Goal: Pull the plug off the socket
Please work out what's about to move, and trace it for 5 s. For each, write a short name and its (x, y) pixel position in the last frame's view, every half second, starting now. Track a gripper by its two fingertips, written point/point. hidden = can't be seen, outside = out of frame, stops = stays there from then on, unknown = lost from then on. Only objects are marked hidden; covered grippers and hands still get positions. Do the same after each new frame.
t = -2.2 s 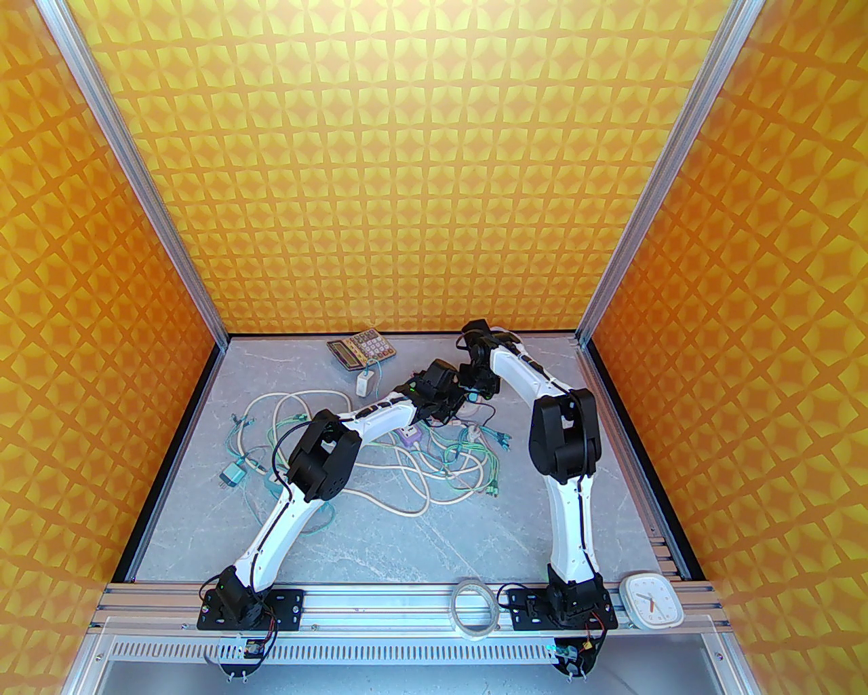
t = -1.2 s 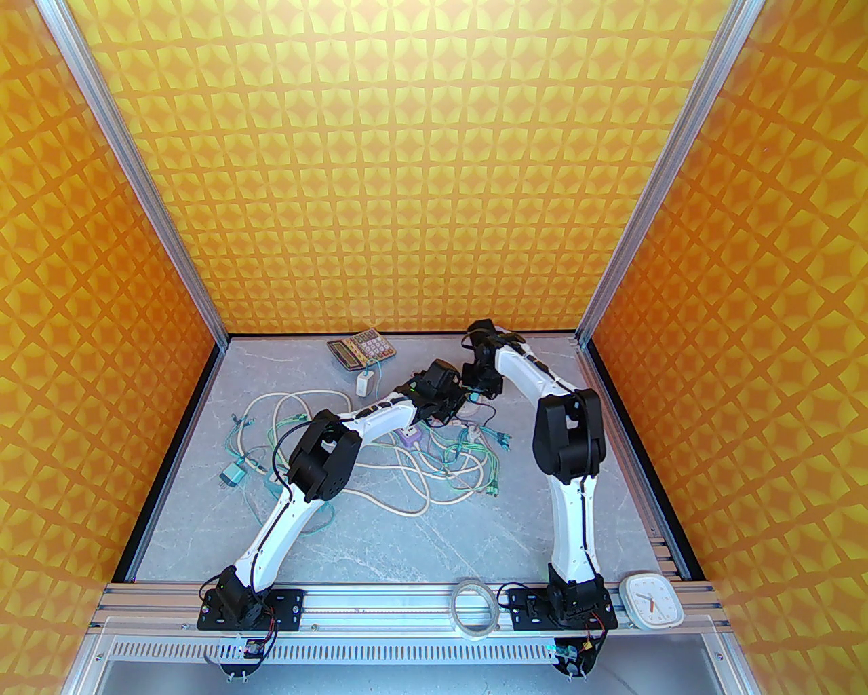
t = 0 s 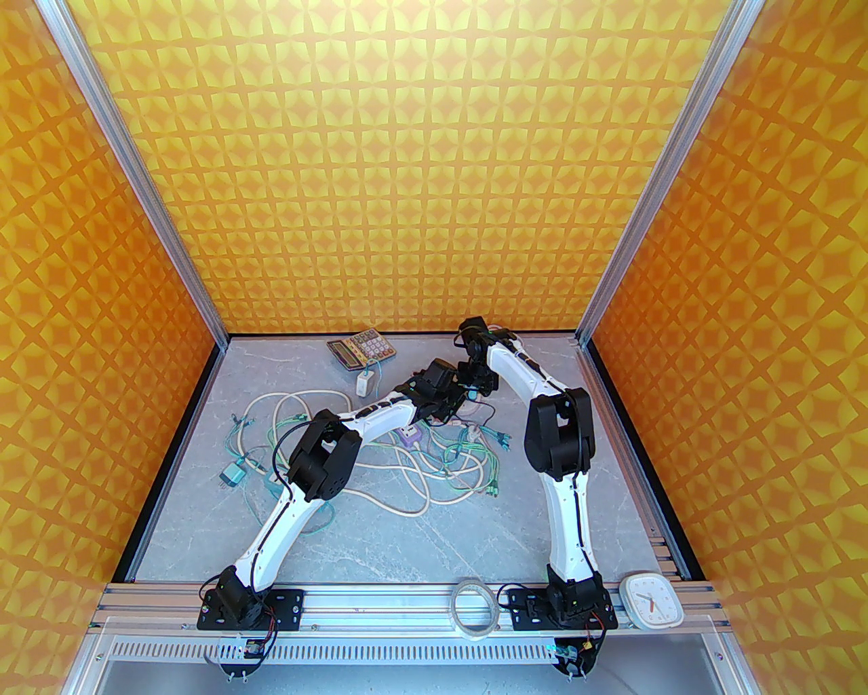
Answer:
teal charger plug: (472, 394) (475, 394) (475, 394) (474, 393) (478, 396) (474, 392) (472, 383) (492, 385) (516, 398) (519, 407) (518, 410)
left gripper: (462, 394)/(454, 407) (465, 394)/(457, 407) (465, 394)/(457, 407) (464, 393)/(455, 407) (467, 396)/(459, 409) (466, 394)/(457, 407) (467, 395)/(459, 408) (468, 395)/(460, 409) (468, 395)/(460, 409) (470, 388)/(474, 406) (468, 380)/(479, 404)
right gripper: (465, 388)/(480, 394) (468, 388)/(483, 394) (468, 388)/(483, 394) (467, 388)/(481, 393) (471, 390)/(486, 396) (467, 387)/(482, 392) (464, 378)/(480, 384) (485, 379)/(500, 387) (511, 391)/(523, 402) (516, 399)/(527, 411) (511, 399)/(525, 412)

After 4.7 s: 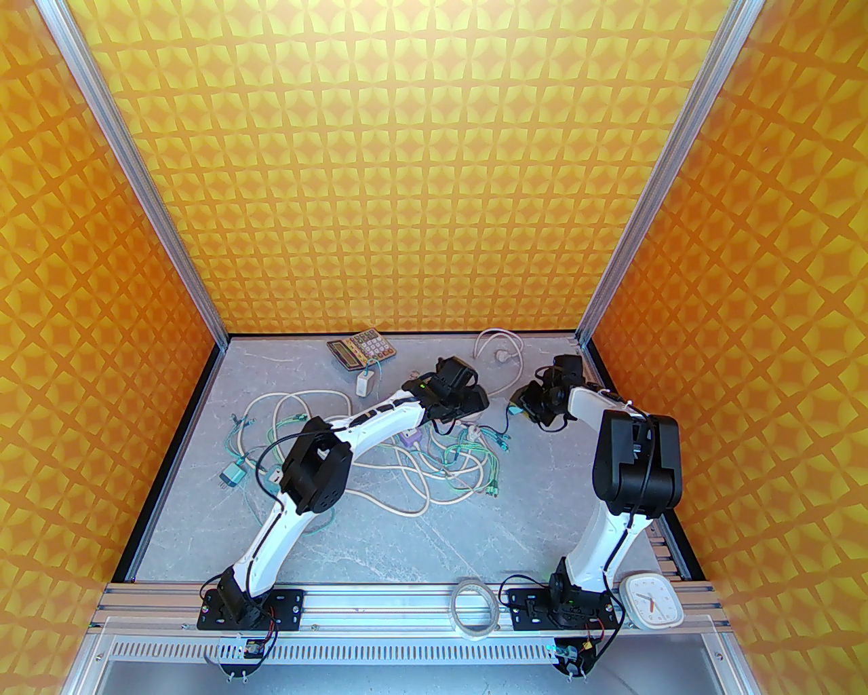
left gripper: (472, 384)/(483, 404) (465, 377)/(477, 403) (457, 369)/(472, 402) (453, 360)/(469, 399) (448, 332)/(465, 375) (445, 318)/(460, 363) (453, 342)/(459, 384) (467, 357)/(461, 397) (475, 374)/(463, 411) (481, 380)/(468, 415) (481, 380)/(467, 413)
right gripper: (514, 400)/(525, 413) (510, 398)/(525, 412) (505, 396)/(525, 412) (490, 405)/(507, 419) (479, 407)/(492, 419) (476, 399)/(487, 410) (476, 393)/(487, 404) (481, 393)/(491, 404) stops

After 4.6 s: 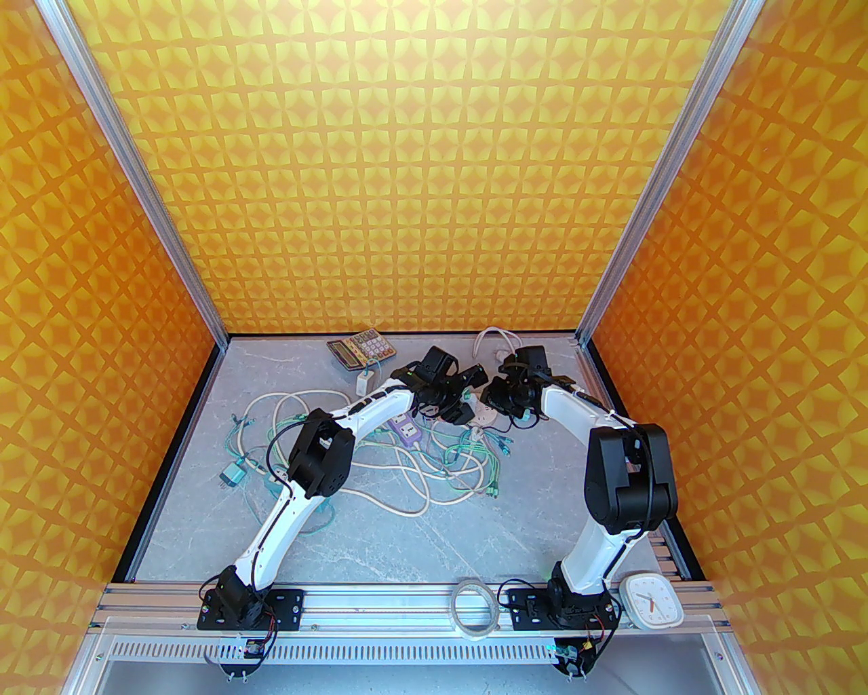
white charger plug: (468, 399) hidden hidden hidden hidden hidden hidden (442, 395) stops
round pink socket: (477, 410) (474, 407) (470, 405) (467, 404) (464, 403) (460, 404) (454, 404) (449, 404) stops
left gripper: (483, 380)/(469, 415) (480, 379)/(467, 412) (478, 379)/(464, 409) (475, 378)/(463, 409) (472, 378)/(461, 409) (466, 378)/(456, 409) (458, 379)/(449, 409) (450, 380)/(442, 409) stops
right gripper: (481, 398)/(492, 409) (482, 397)/(493, 408) (483, 396)/(494, 407) (478, 395)/(489, 406) (472, 393)/(483, 404) (465, 392)/(476, 403) (458, 392)/(469, 403) (452, 392)/(462, 403) stops

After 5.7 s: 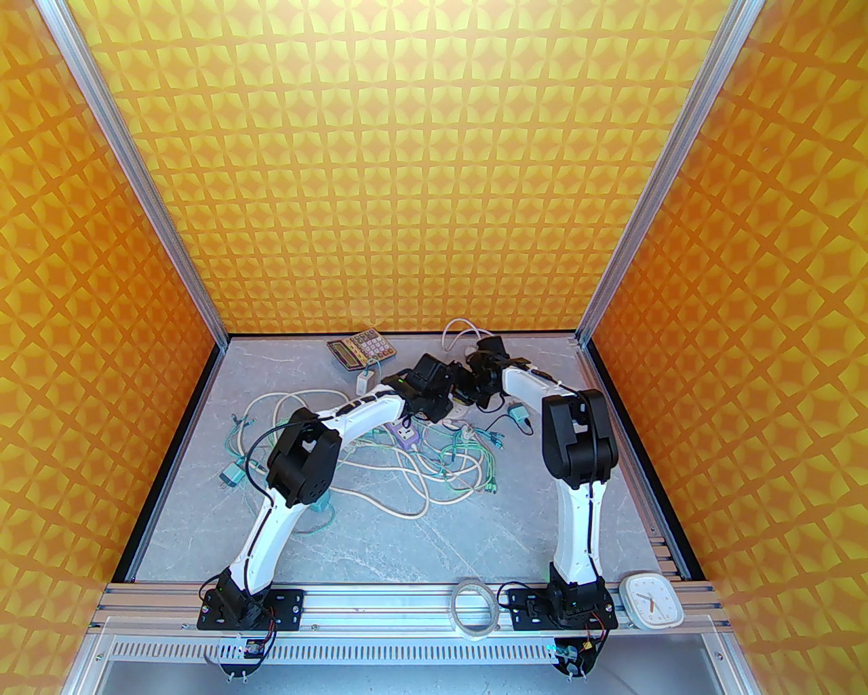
white charger plug: hidden (454, 395) (453, 394) (452, 394) hidden (439, 366) (436, 357) hidden (439, 373) (437, 367) (437, 366)
left gripper: (457, 377)/(448, 407) (464, 380)/(453, 410) (463, 379)/(452, 409) (461, 377)/(450, 409) (462, 372)/(450, 402) (447, 352)/(442, 385) (434, 338)/(436, 368) (432, 343)/(445, 372) (428, 323)/(452, 356) (375, 318)/(406, 360) (257, 383)/(297, 418)
right gripper: (453, 391)/(464, 402) (462, 400)/(473, 413) (462, 400)/(473, 413) (461, 400)/(472, 413) (459, 399)/(470, 412) (457, 399)/(469, 411) (463, 376)/(484, 392) (466, 377)/(492, 392) (472, 381)/(500, 394) (498, 400)/(546, 374) (511, 428)/(556, 399)

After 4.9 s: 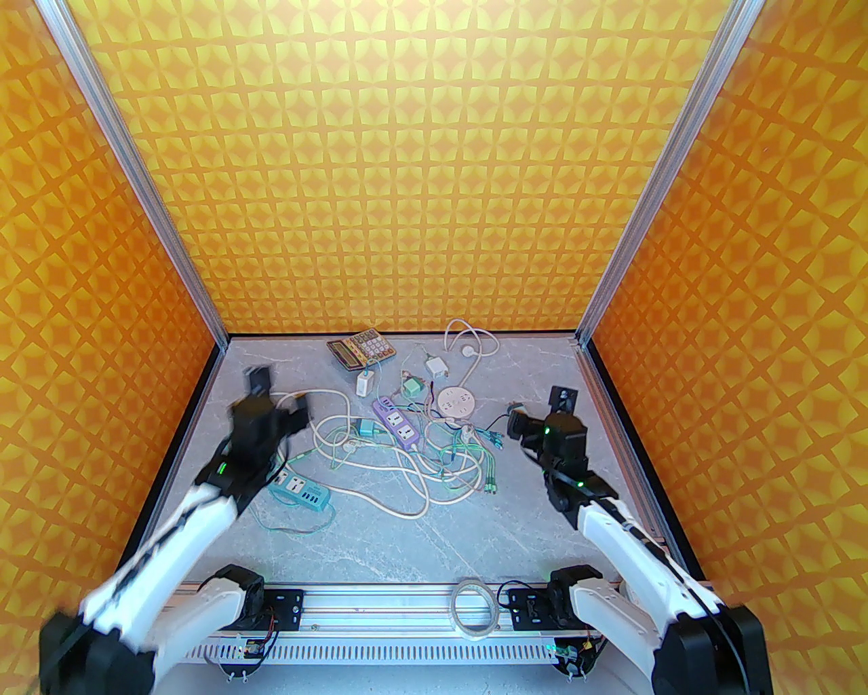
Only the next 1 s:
left gripper: (260, 376)/(301, 414) (244, 410)/(279, 434) (251, 404)/(286, 429)
right gripper: (513, 426)/(560, 398) (506, 433)/(538, 406) (503, 426)/(537, 400)

